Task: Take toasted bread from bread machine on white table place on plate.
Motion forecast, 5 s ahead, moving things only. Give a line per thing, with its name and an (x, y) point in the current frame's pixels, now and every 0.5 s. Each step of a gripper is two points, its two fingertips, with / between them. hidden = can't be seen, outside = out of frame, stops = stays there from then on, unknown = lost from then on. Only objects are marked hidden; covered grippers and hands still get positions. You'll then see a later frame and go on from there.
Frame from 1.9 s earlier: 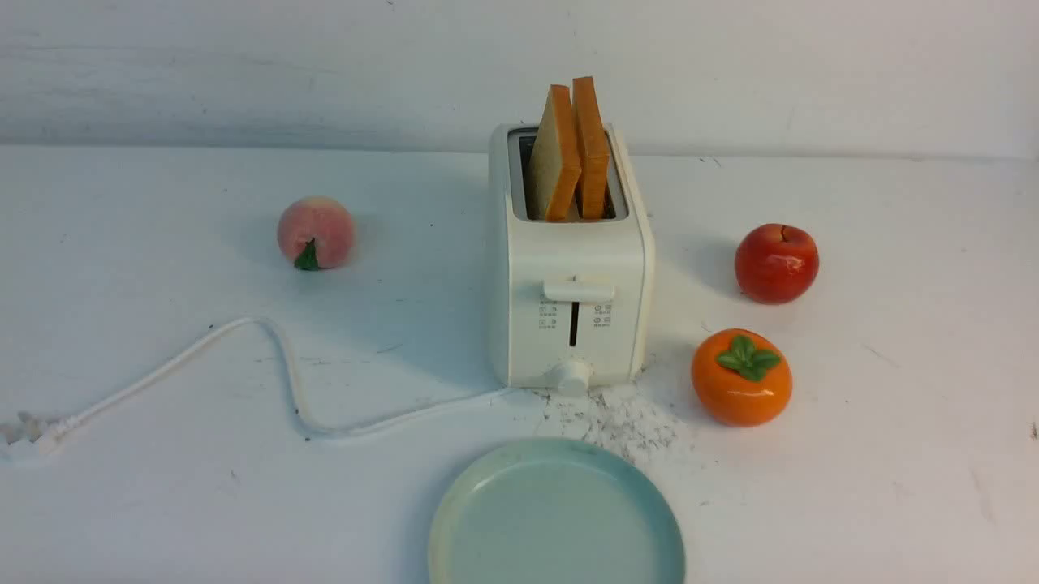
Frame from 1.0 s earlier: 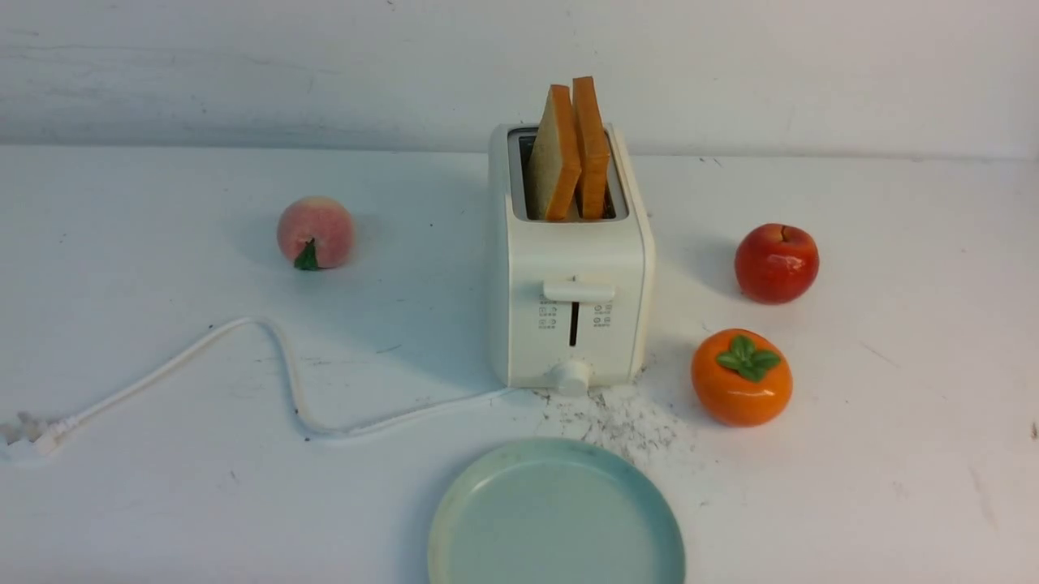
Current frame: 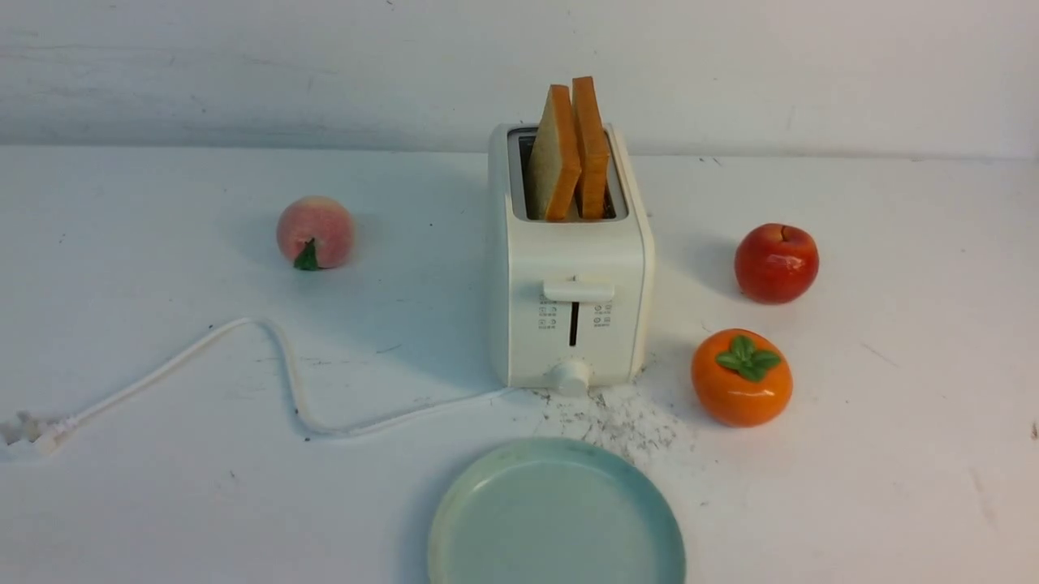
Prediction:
slice of toast: (554, 159) (554, 159) (554, 159) (554, 159) (554, 159) (555, 157) (562, 148) (565, 147) (557, 103) (495, 133) (460, 307)
robot's left gripper: outside (72, 313)/(72, 313) (360, 256)/(360, 256) (507, 183)/(507, 183) (556, 167)/(606, 183) (568, 166)/(604, 177) (580, 161)/(586, 163) (575, 160)/(583, 164) (568, 111)/(574, 113) (514, 11)/(522, 13) (410, 295)/(417, 295)
robot's right gripper: outside outside outside outside outside outside outside outside outside outside (1035, 533)/outside

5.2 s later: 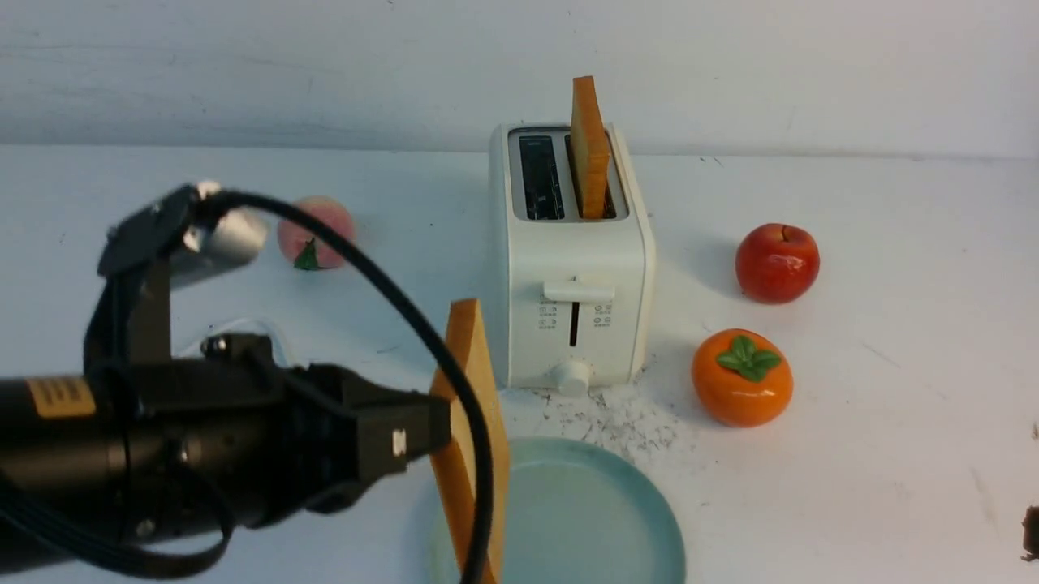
slice of toast: (471, 449) (571, 464) (593, 509) (602, 491) (610, 496) (595, 486) (575, 489) (559, 501) stops
slice of toast: (589, 154) (589, 154) (589, 154) (589, 154) (589, 154) (589, 154) (589, 154) (589, 154) (589, 154) (589, 154) (605, 124)
light green plate: (557, 547) (557, 547) (557, 547) (557, 547) (563, 543) (572, 536) stops
robot's left gripper: (431, 415)/(437, 415) (533, 454)/(538, 455) (565, 509)/(570, 512) (576, 485)/(581, 488) (584, 509)/(589, 511) (526, 486)/(568, 503) (470, 455)/(524, 488) (347, 521)/(347, 521) (56, 562)/(56, 562) outside outside
robot's right gripper: (1031, 531)/outside (1030, 520)/outside (1029, 518)/outside (1028, 514)/outside (1025, 506)/(1037, 508) (1020, 514)/(1035, 517) (1018, 522)/(1034, 525) (1034, 388)/outside (944, 330)/(956, 332) (704, 226)/(709, 226) (570, 128)/(626, 128)

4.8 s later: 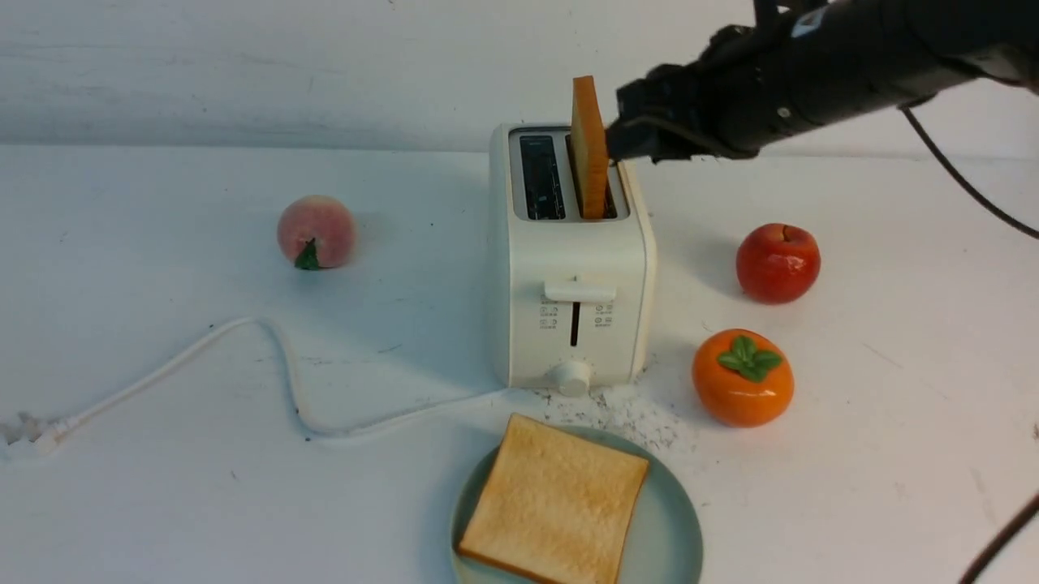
slice of toast: (554, 503) (554, 503) (554, 503) (554, 503) (549, 503) (529, 504) stops
slice of toast: (589, 154) (627, 79) (666, 3) (595, 295) (544, 485) (553, 484) (564, 489) (573, 502) stops
light green plate: (576, 534) (576, 534) (576, 534) (576, 534) (572, 534) (553, 534) stops
robot's right gripper: (609, 147)/(647, 147) (565, 147)/(603, 147) outside (721, 309)/(736, 306) (573, 452)/(582, 450) (598, 439)/(609, 439) (595, 453)/(622, 449) (660, 446)/(710, 425) outside outside outside

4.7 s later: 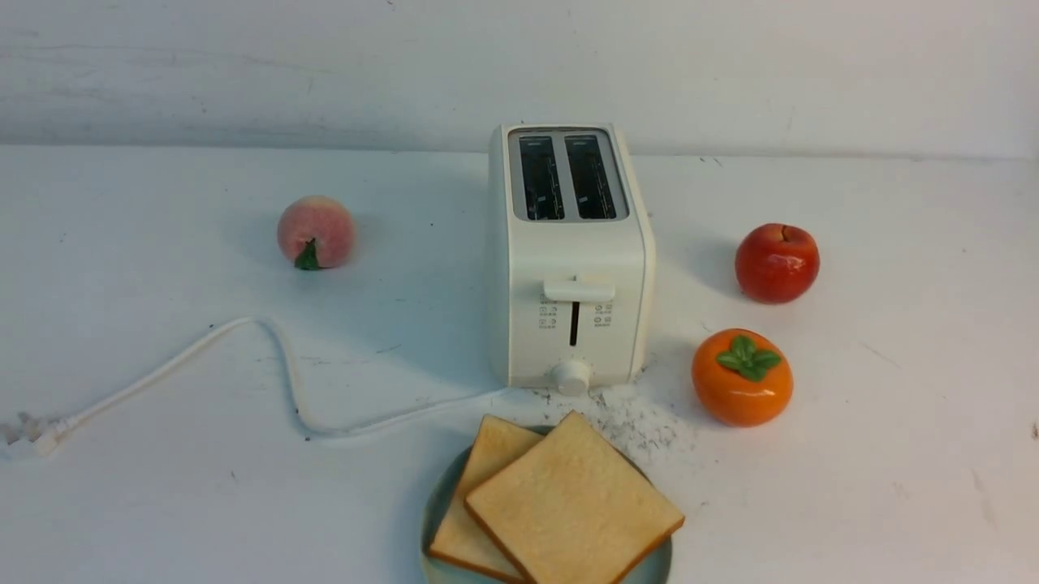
robot's left gripper: outside outside outside (17, 581)/(28, 582) outside stops

